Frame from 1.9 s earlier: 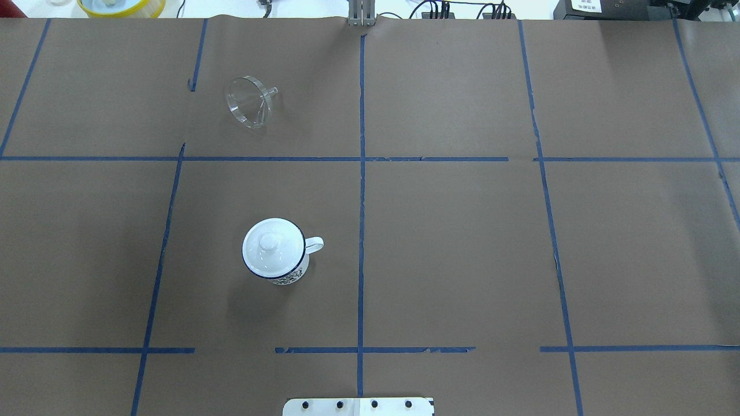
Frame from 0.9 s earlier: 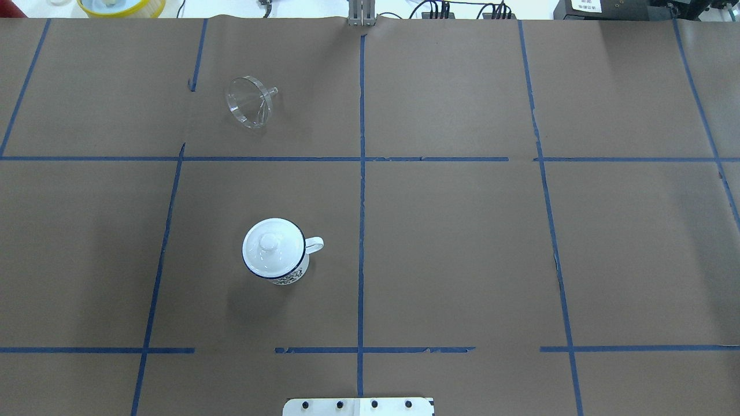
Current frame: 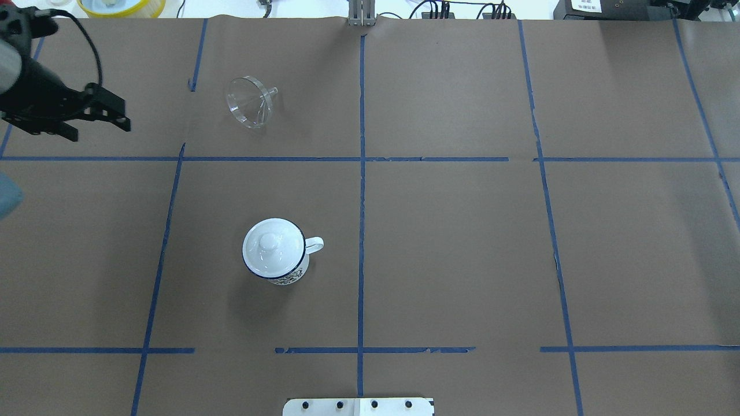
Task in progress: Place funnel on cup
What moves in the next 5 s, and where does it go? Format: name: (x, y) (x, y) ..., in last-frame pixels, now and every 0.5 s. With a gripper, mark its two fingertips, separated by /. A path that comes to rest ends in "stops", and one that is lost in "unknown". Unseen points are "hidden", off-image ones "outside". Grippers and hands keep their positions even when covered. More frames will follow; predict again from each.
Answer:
white round lid: (273, 247) (273, 247) (273, 247) (273, 247) (273, 247) (273, 247) (273, 247) (272, 247) (270, 247) (259, 231) (226, 193)
robot's left gripper: (83, 139)/(132, 131) (188, 191)/(239, 179) (231, 228)/(281, 214) (239, 241)/(288, 228) (246, 245)/(288, 234) (249, 246)/(287, 236) (251, 248)/(287, 239) (259, 251)/(282, 245) (257, 250)/(277, 245) (254, 243)/(273, 238) (212, 186)/(233, 180)

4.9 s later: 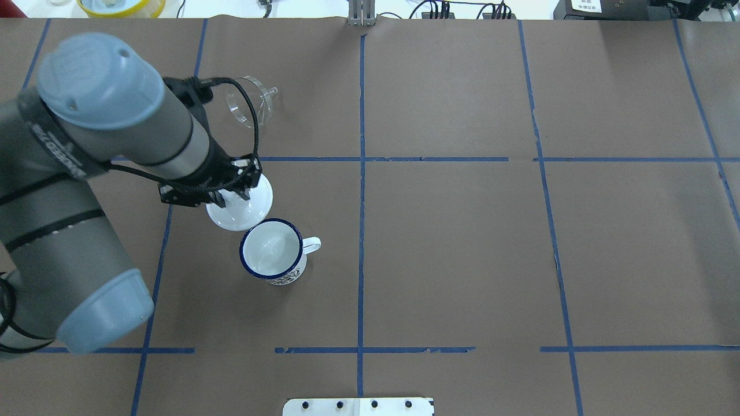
white round lid: (239, 200) (185, 179) (176, 218) (180, 248) (184, 257) stops
robot's left gripper: (226, 203)/(246, 197) (162, 179)/(183, 175) (151, 222)/(170, 219) (167, 252)/(184, 248) (169, 260)/(190, 256) (163, 250)/(208, 237) (147, 165)/(187, 138) (179, 110)/(197, 67) (200, 92)/(209, 49) (221, 98)/(228, 57) (231, 94)/(238, 55)

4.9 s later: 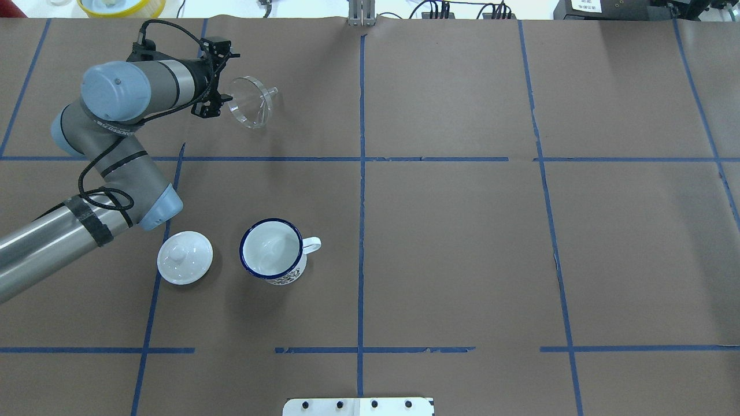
clear glass funnel: (251, 102) (251, 102) (251, 98) (254, 89) (260, 97) (250, 175) (250, 230) (254, 242) (258, 245) (264, 247) (269, 247)
robot's left gripper: (229, 96)/(236, 56) (241, 86)/(247, 52) (246, 80)/(250, 62) (254, 64)/(254, 63) (265, 56)/(265, 54) (265, 129)/(266, 127) (272, 210)/(274, 208) (277, 214)/(278, 213) (278, 221)/(280, 220) (284, 226)/(285, 225) (284, 227)/(288, 224)

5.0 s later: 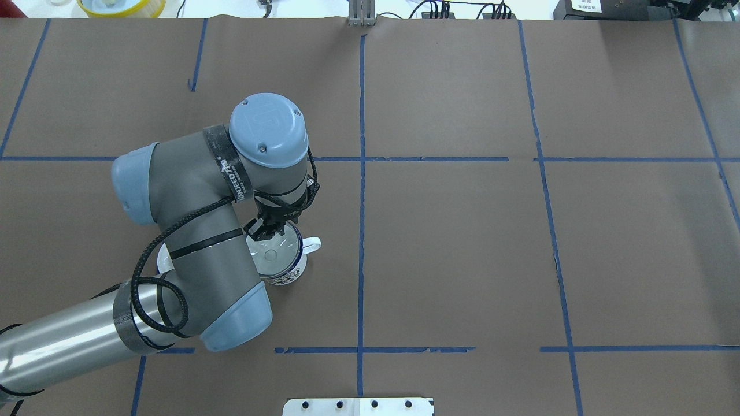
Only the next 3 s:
robot's left gripper: (283, 228)/(289, 223) (264, 228)/(304, 201) (203, 159)/(255, 141) (63, 100)/(117, 94) outside outside outside

